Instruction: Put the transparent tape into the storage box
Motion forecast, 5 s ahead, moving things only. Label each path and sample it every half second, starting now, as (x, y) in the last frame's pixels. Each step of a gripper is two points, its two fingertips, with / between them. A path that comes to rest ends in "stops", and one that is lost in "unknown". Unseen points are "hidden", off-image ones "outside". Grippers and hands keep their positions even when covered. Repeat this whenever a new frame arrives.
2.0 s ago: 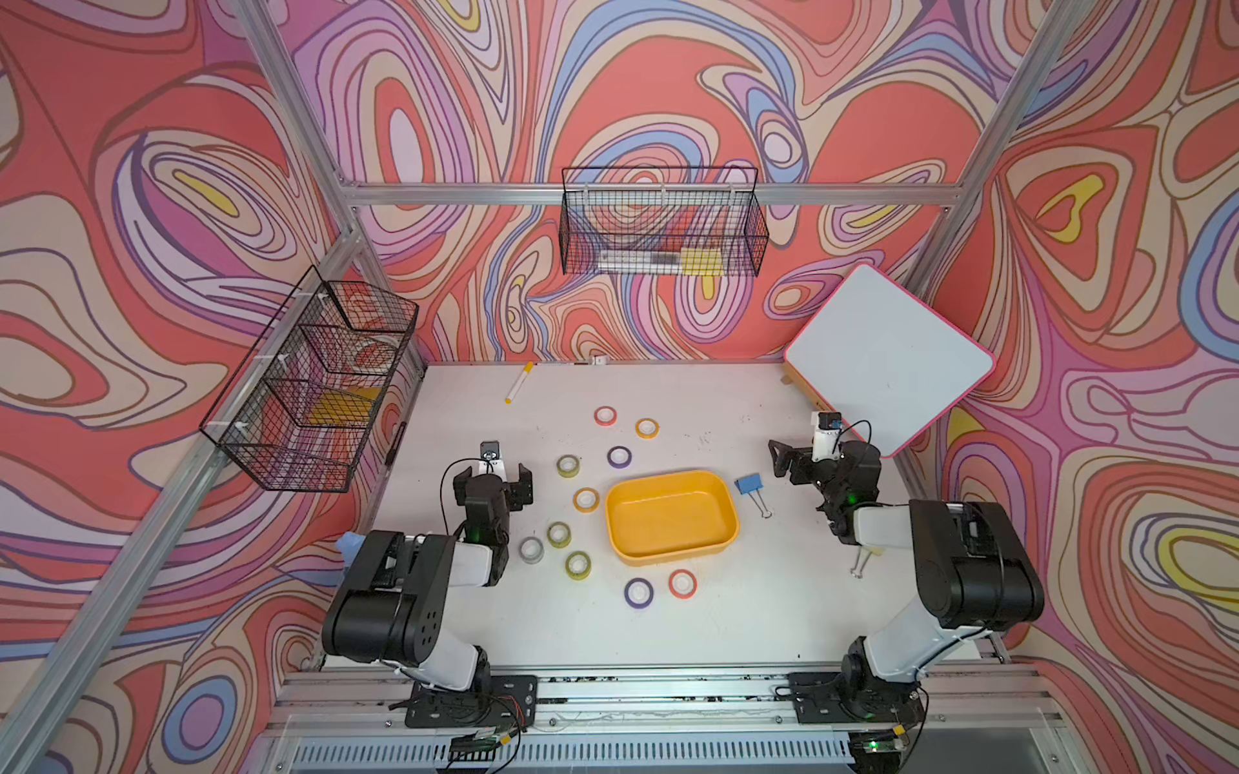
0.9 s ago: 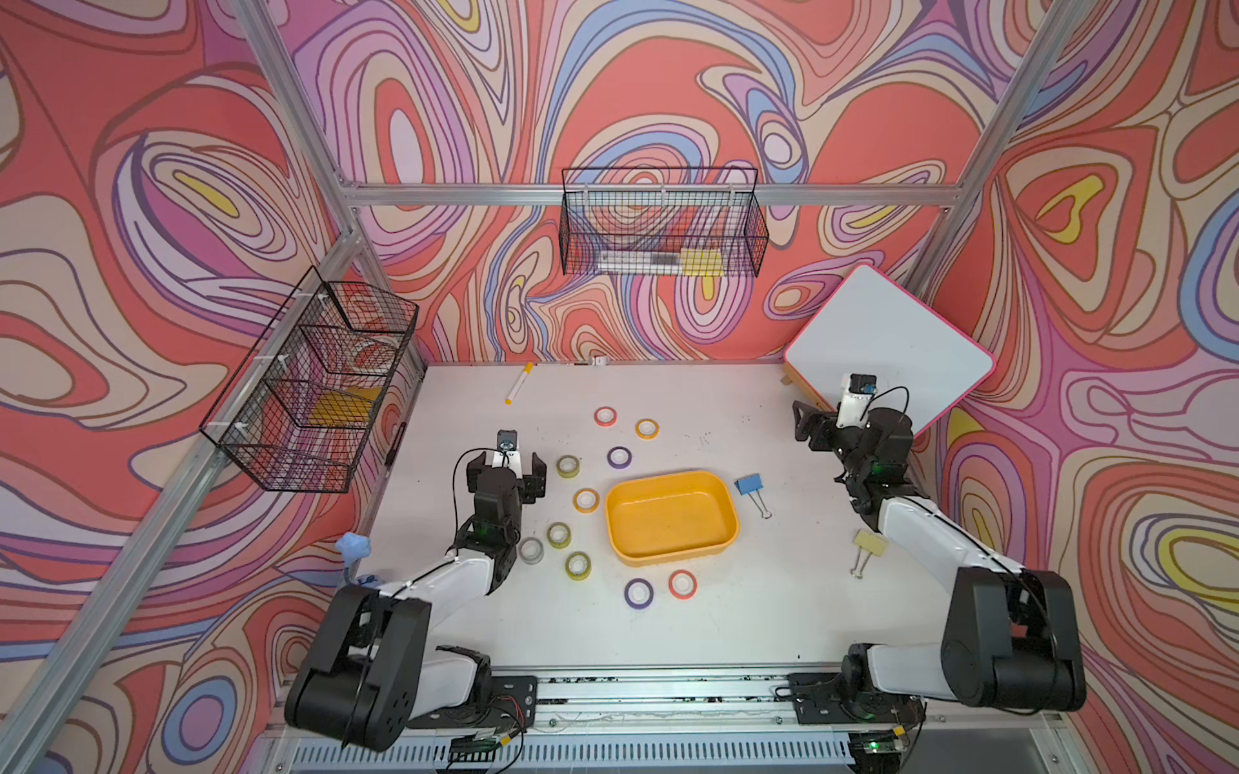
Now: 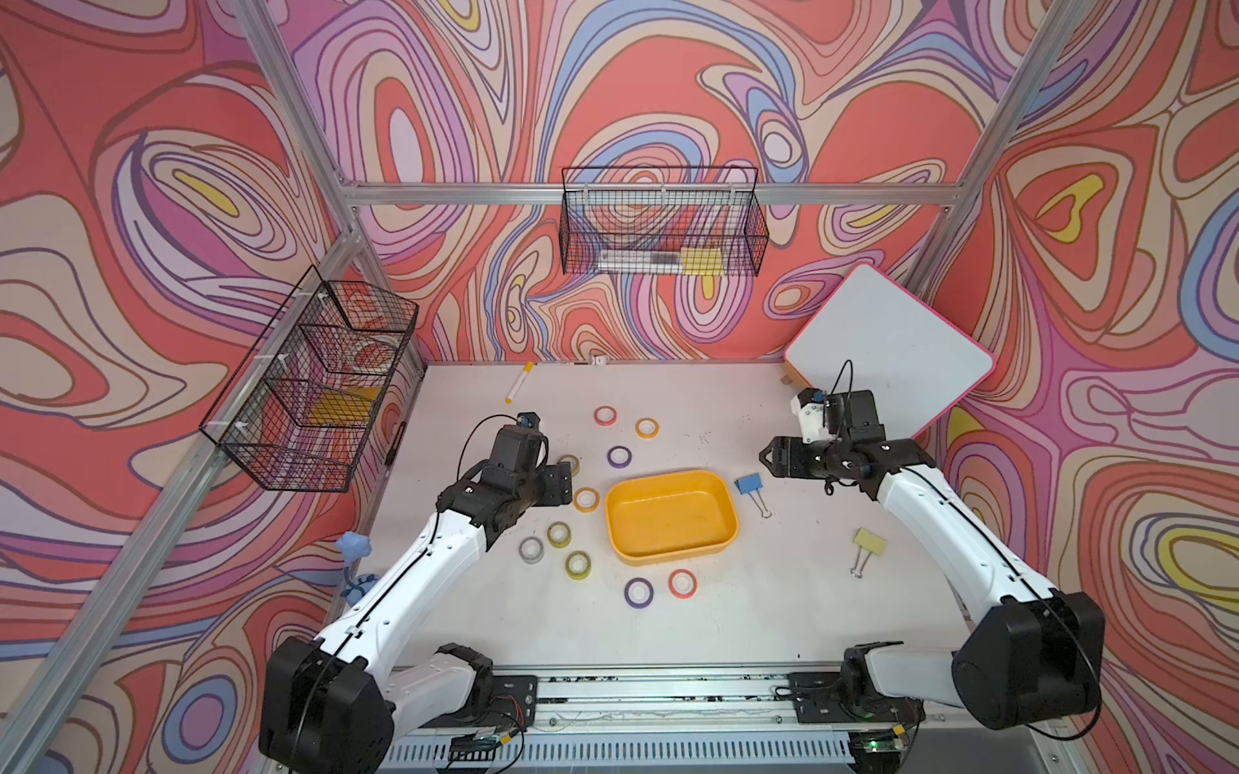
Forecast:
robot's left gripper: (532, 477)/(570, 476) (551, 502)/(584, 506) (555, 514)/(584, 516) (556, 516)/(584, 518) (559, 518)/(587, 521) (562, 546)/(587, 549) (563, 561)/(591, 563) (563, 568)/(590, 569) (564, 571)/(592, 573) (566, 570)/(591, 571) (571, 562)/(592, 564)
robot's right gripper: (762, 457)/(792, 459) (731, 495)/(753, 494) (724, 501)/(737, 501) (726, 504)/(734, 504) (732, 504)/(735, 504) (739, 506)/(741, 505) stops

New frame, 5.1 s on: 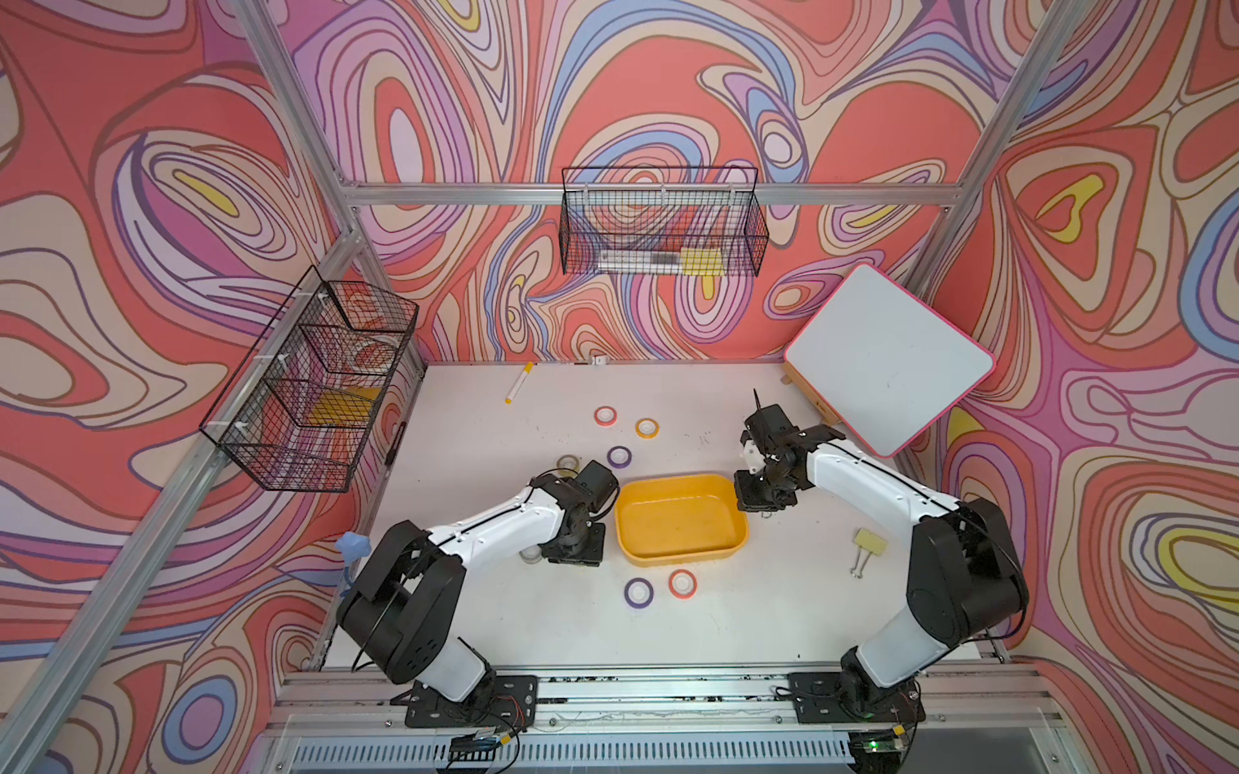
robot's left gripper: (571, 557)/(592, 559) (594, 510)/(618, 514) (633, 509)/(656, 515) (642, 513)/(664, 519) (644, 519)/(666, 525) (638, 517)/(666, 525) (608, 493)/(641, 502) (549, 524)/(582, 527) (545, 525)/(577, 525) (545, 534)/(577, 535) (547, 535)/(573, 536)

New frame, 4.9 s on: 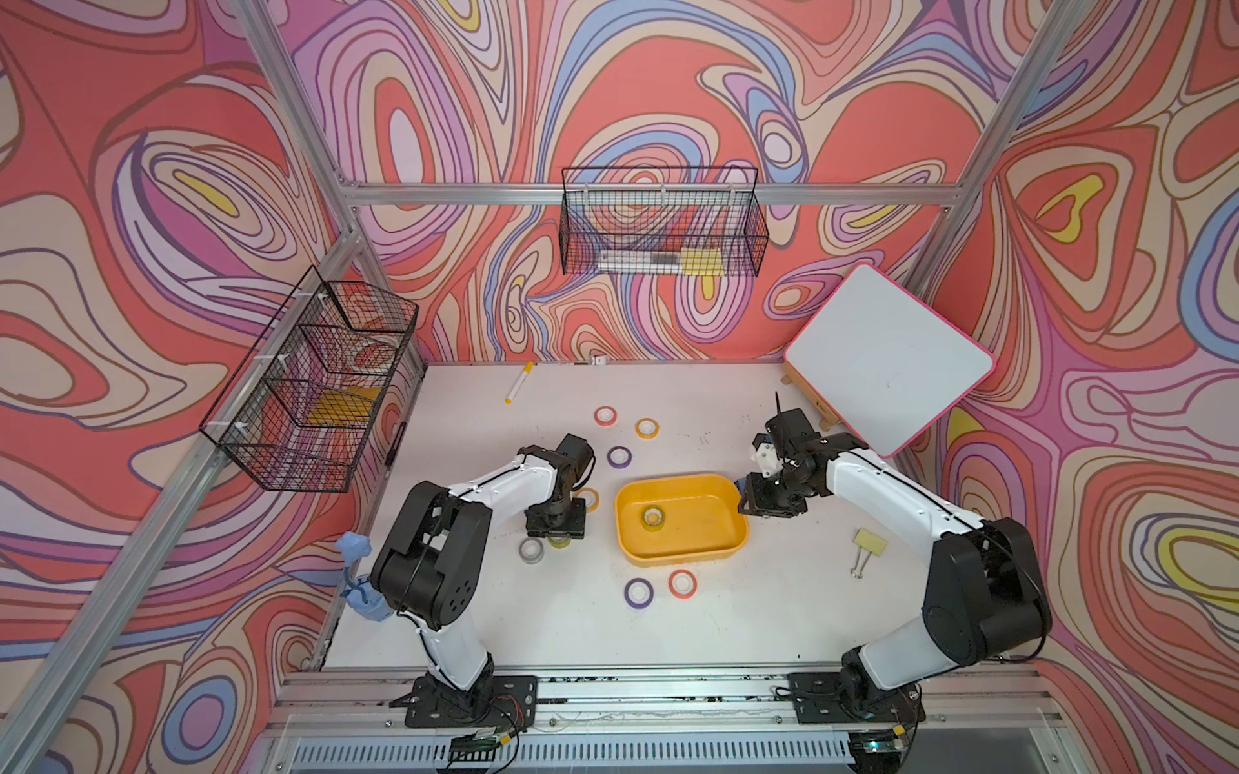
yellowish transparent tape roll: (558, 534) (558, 534) hidden hidden hidden hidden (683, 515) stops
robot's left gripper: (546, 535)/(574, 536) (549, 535)/(572, 536) (563, 502)/(588, 504) (634, 488)/(659, 494) (662, 505)/(686, 512) (668, 513)/(691, 519) (673, 510)/(697, 516) (672, 506)/(699, 513) (616, 500)/(646, 504) (595, 515)/(624, 518) (583, 520)/(612, 522)

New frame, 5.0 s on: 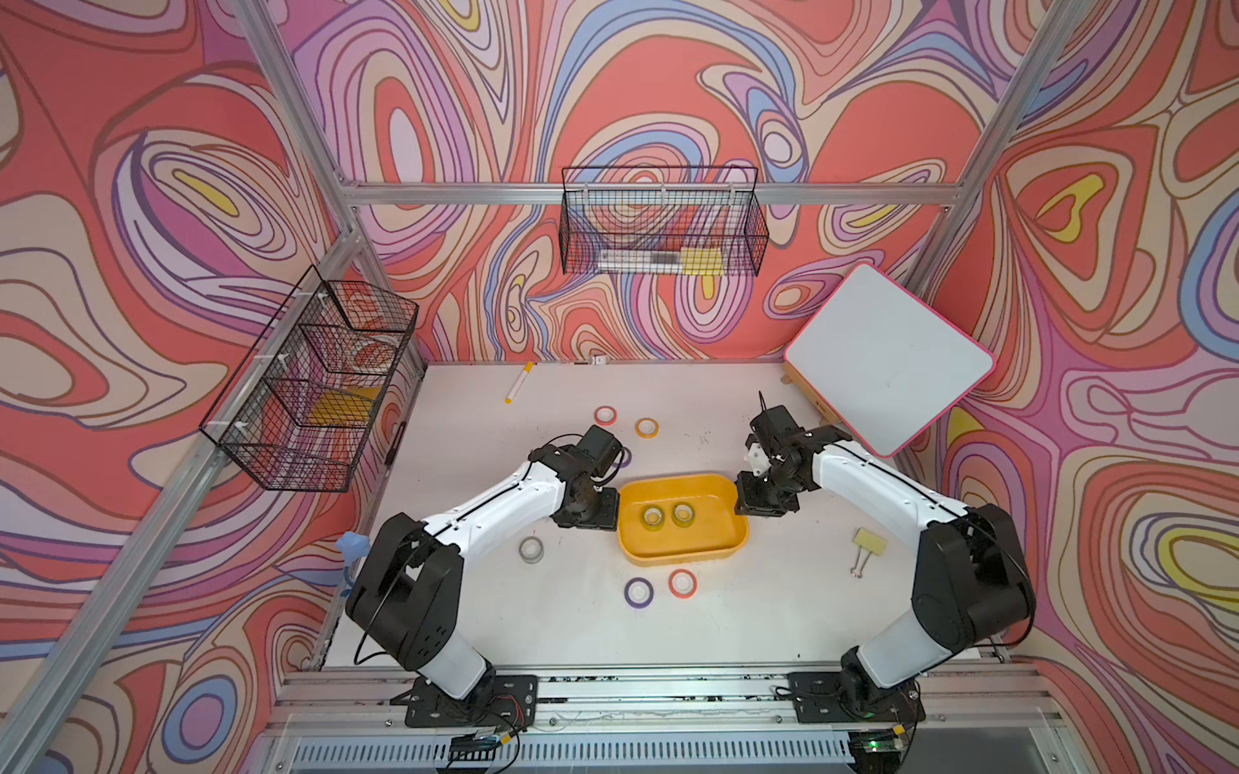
yellow storage box: (681, 517) (681, 517) (678, 511) (678, 500) (685, 492) (693, 488) (695, 501) (691, 513) (696, 507) stops
yellowish transparent tape roll: (652, 517) (652, 517) (648, 507) (652, 498) (659, 490) (668, 484) (668, 497) (664, 507) (667, 501) stops
yellowish transparent tape roll: (683, 515) (683, 515) (679, 505) (683, 494) (690, 488) (699, 482) (699, 495) (693, 507) (696, 501) stops
robot's right gripper: (738, 512)/(749, 513) (737, 514)/(745, 515) (737, 512)/(739, 512) (739, 497)/(740, 497) (746, 489)/(747, 490) (753, 483)/(754, 483) (755, 500)/(756, 500) (754, 516)/(756, 516) (756, 504)/(757, 504) (761, 502)/(762, 503) (752, 491)/(773, 496)

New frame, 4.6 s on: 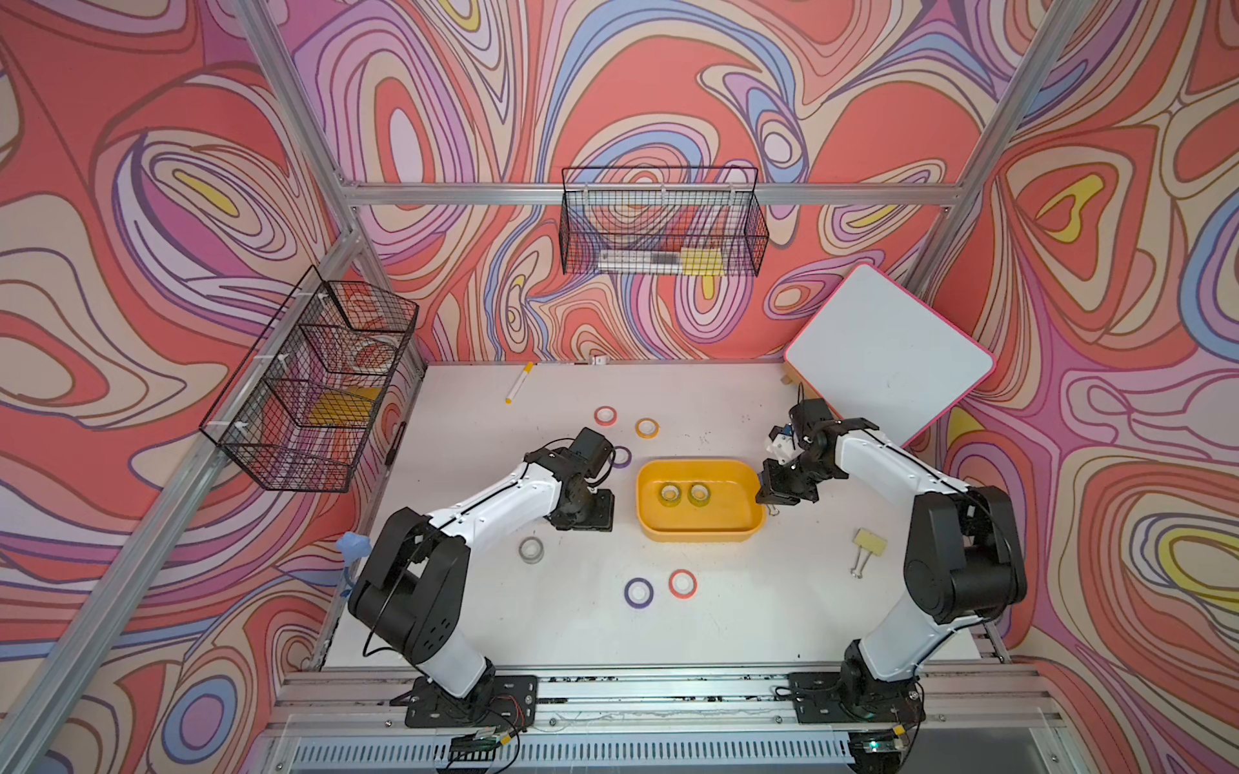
blue binder clip: (765, 490) (765, 490) (765, 490) (766, 490) (768, 490) (788, 487) (813, 484) stops
robot's right gripper: (759, 501)/(760, 501) (758, 486)/(781, 492) (778, 501)/(793, 505) (770, 506)/(784, 508) (768, 505)/(775, 506) (791, 502)/(797, 503) (804, 492)/(823, 498) (744, 480)/(762, 483) (749, 490)/(761, 492) (755, 492)/(767, 494) (759, 488)/(781, 491)

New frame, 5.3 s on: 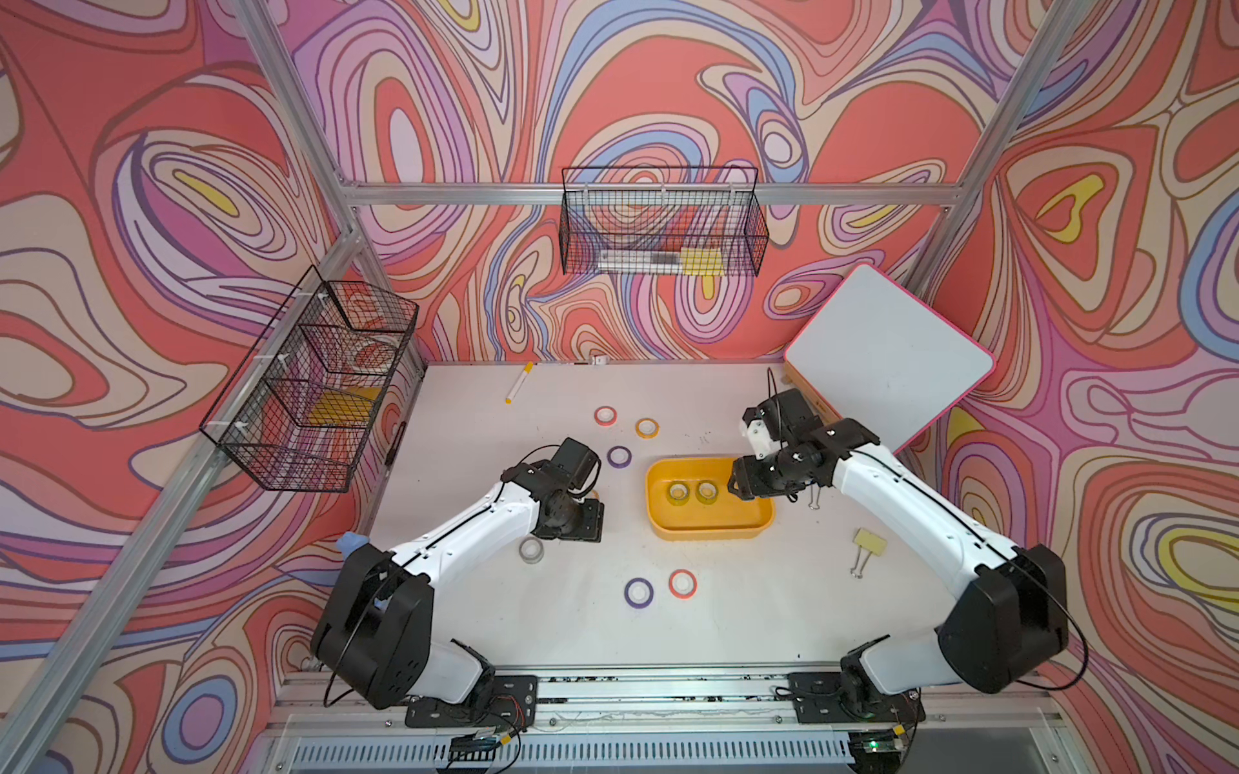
red tape roll: (681, 582) (681, 582) (681, 582) (681, 582) (681, 582) (681, 582) (683, 579) hidden (730, 497) stops
robot's right gripper: (731, 489)/(756, 486) (679, 583)/(705, 565) (669, 591)/(699, 577) (667, 590)/(699, 582) (667, 590)/(697, 584) (670, 589)/(695, 585) (668, 575)/(693, 571) (688, 518)/(714, 517) (719, 500)/(742, 500) stops

